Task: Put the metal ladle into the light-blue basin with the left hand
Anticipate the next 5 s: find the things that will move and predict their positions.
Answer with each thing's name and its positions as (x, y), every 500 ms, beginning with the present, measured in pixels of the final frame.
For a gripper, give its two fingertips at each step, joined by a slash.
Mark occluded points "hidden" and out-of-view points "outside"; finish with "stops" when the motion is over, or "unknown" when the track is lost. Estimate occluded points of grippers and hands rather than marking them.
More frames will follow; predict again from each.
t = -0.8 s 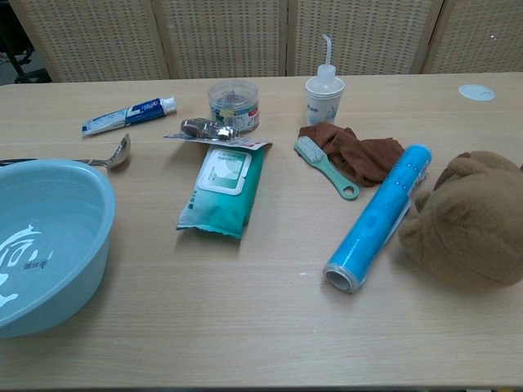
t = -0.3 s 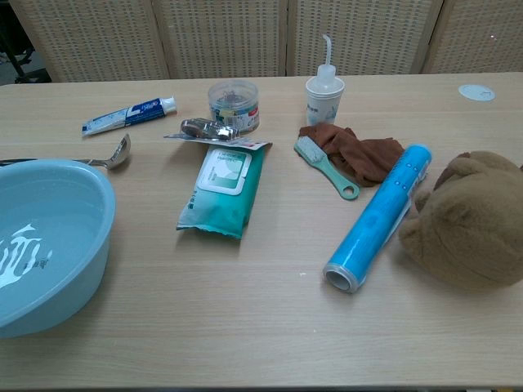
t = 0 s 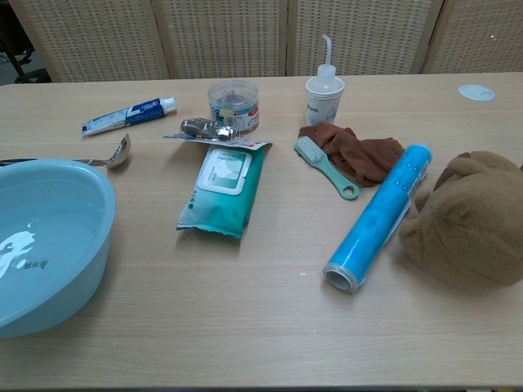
metal ladle: (72, 159) (72, 159) (72, 159) (72, 159) (71, 161) (71, 145) (71, 113) (48, 98) (16, 157) (16, 239) (21, 269)
left black gripper: outside outside (20, 135)/(8, 162) (28, 149)/(13, 167) (32, 162)/(20, 170) (28, 144)/(21, 150) (22, 106)/(17, 114) (16, 77)/(8, 85) outside outside outside

